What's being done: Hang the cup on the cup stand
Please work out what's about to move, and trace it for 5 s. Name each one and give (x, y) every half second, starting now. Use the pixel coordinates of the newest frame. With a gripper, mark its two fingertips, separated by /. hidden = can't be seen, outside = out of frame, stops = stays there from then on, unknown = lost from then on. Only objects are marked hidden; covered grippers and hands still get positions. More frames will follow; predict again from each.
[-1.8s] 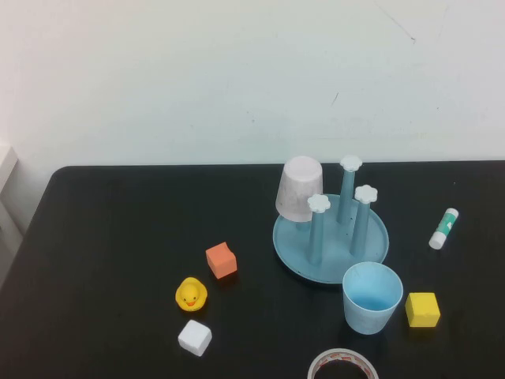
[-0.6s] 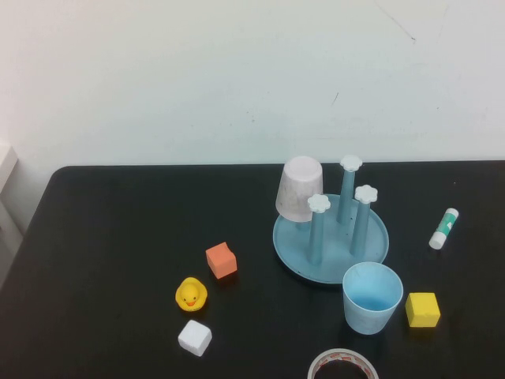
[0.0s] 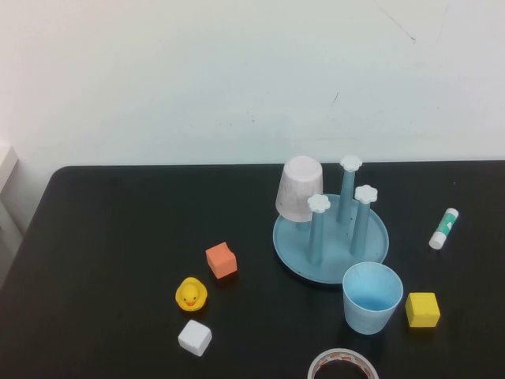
light blue plastic cup: (372, 298) (372, 298) (372, 298) (372, 298) (372, 298) (371, 295) (364, 284) (278, 276) (172, 269) (67, 262) (38, 263)
robot's left gripper: outside outside outside outside outside outside outside/(6, 342) (43, 289)/(14, 239) (49, 288)/outside (49, 289)/outside (26, 277)/outside
robot's right gripper: outside outside outside outside (415, 295)/(438, 285) (390, 291)/(412, 283) (384, 284)/(386, 283) (265, 159)/(266, 157) (125, 142)/(127, 137) (40, 210)/(41, 205) (33, 212)/(34, 208)

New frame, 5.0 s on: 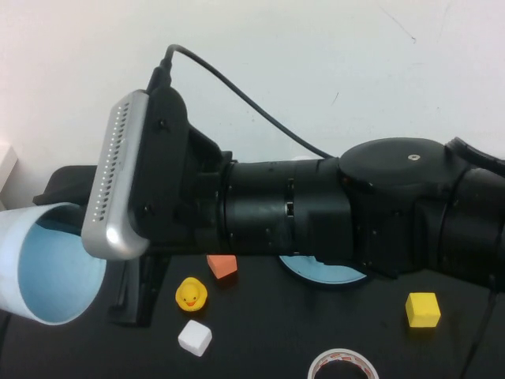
light blue plastic cup: (38, 263) (36, 270) (36, 255) (36, 266) (33, 259) (28, 281) (24, 293) (24, 294) hidden hidden (122, 69)
robot's left gripper: (26, 277)/outside (20, 273)/outside (14, 269)/outside (20, 272)/outside (23, 270)/outside (12, 265)/outside (75, 279)/(30, 220) (72, 277)/(29, 220) outside outside/(26, 27) outside
robot's right gripper: (33, 212)/(34, 208) (24, 232)/(39, 191) (37, 202)/(43, 190) (28, 214)/(29, 211) (11, 203)/(12, 200) outside outside (3, 235)/(5, 213) (61, 176)/(79, 123) (341, 264)/(344, 257) outside

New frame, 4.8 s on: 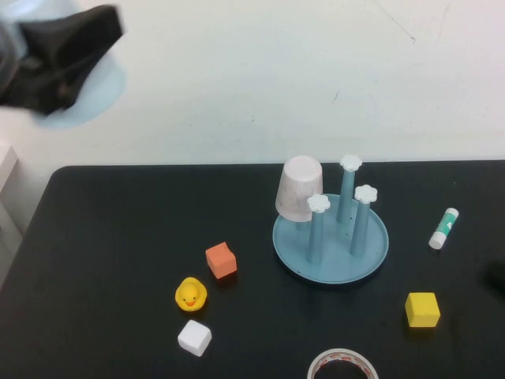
light blue plastic cup: (67, 60) (206, 84) (344, 107) (358, 144) (353, 168) (347, 181) stops
robot's left gripper: outside outside/(368, 5) (397, 79)/(432, 103) (411, 126)/(442, 148) (404, 125)/(445, 141) (423, 36)/(435, 43) outside outside outside outside outside
robot's right gripper: (499, 276)/(499, 276) outside outside outside outside outside outside (398, 308)/(398, 308) outside outside outside

